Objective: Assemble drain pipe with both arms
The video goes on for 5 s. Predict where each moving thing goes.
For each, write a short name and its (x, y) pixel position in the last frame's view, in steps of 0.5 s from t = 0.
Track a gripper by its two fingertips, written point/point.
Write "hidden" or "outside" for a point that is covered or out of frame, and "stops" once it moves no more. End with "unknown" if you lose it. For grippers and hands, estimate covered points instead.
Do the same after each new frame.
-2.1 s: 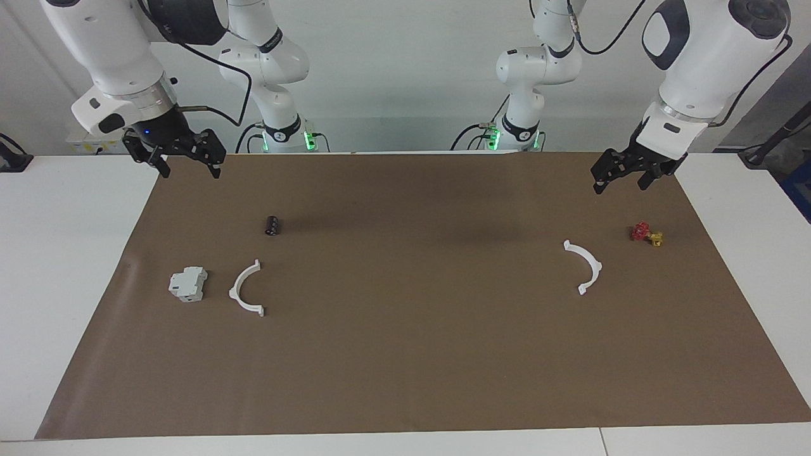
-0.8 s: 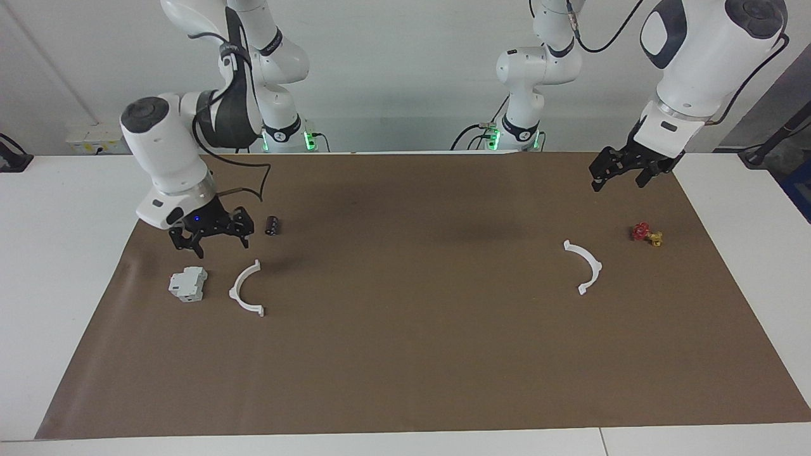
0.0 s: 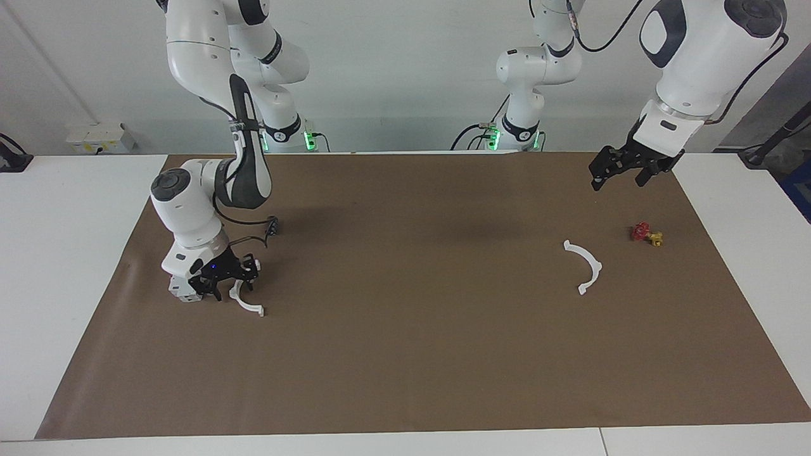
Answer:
white half-ring pipe clamp: (246, 288) (247, 288) (294, 282) (361, 275) (403, 271) stops
robot's left gripper: (601, 185)/(642, 181) (600, 185)/(641, 181) (599, 184)/(639, 180) (598, 184)/(638, 179) (596, 186)/(636, 181) (596, 187)/(636, 182) (593, 201)/(633, 196) (601, 236)/(636, 229) (594, 266)/(626, 259) (595, 268)/(623, 260) (591, 268)/(619, 260)
robot's right gripper: (219, 298)/(249, 289) (230, 298)/(238, 296) (271, 292)/(279, 290) (352, 284)/(360, 282) (387, 278)/(394, 276) (390, 278)/(398, 277) (385, 278)/(406, 274) (322, 268)/(361, 267) (240, 234)/(279, 241) (192, 217)/(230, 221) (158, 202)/(201, 203)

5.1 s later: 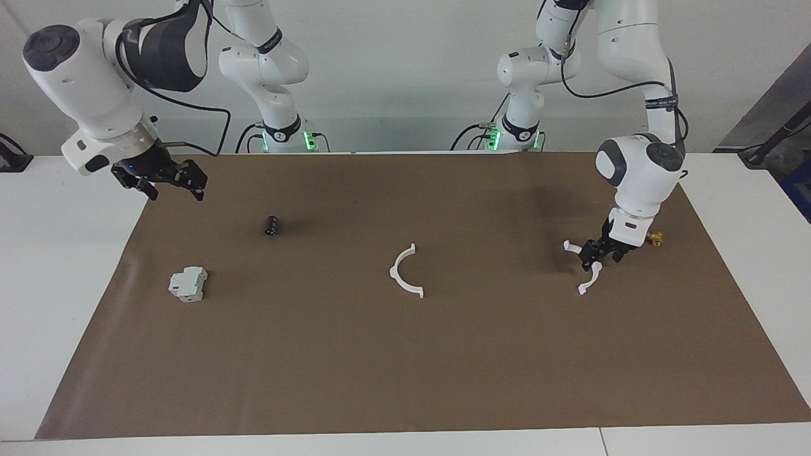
white half-ring pipe clamp: (584, 266) (584, 266) (581, 272) (536, 272) (489, 271) (442, 270) (434, 269) stops
robot's left gripper: (590, 268)/(618, 260) (590, 269)/(611, 262) (594, 270)/(600, 268) (556, 276)/(563, 275) (484, 268)/(490, 266) (449, 267)/(456, 266) (444, 267)/(451, 266) (438, 264)/(445, 262) stops
robot's right gripper: (156, 196)/(199, 197) (162, 174)/(210, 176) (154, 161)/(201, 162) stops

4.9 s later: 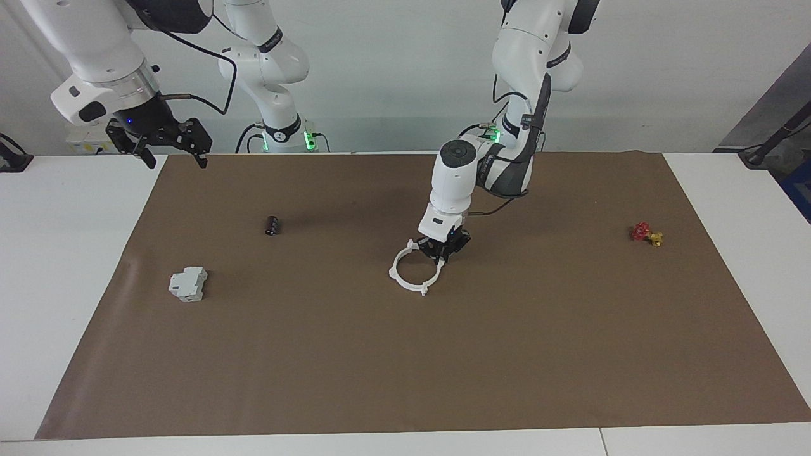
robot's left gripper: (437, 263)/(444, 262) (428, 262)/(453, 257) (440, 262)/(470, 254) (518, 243)/(553, 236) (601, 233)/(638, 230) (603, 226)/(642, 224) (607, 203)/(648, 202) (608, 202)/(649, 200) (611, 197)/(653, 196) (618, 195)/(661, 193) (619, 197)/(663, 195)

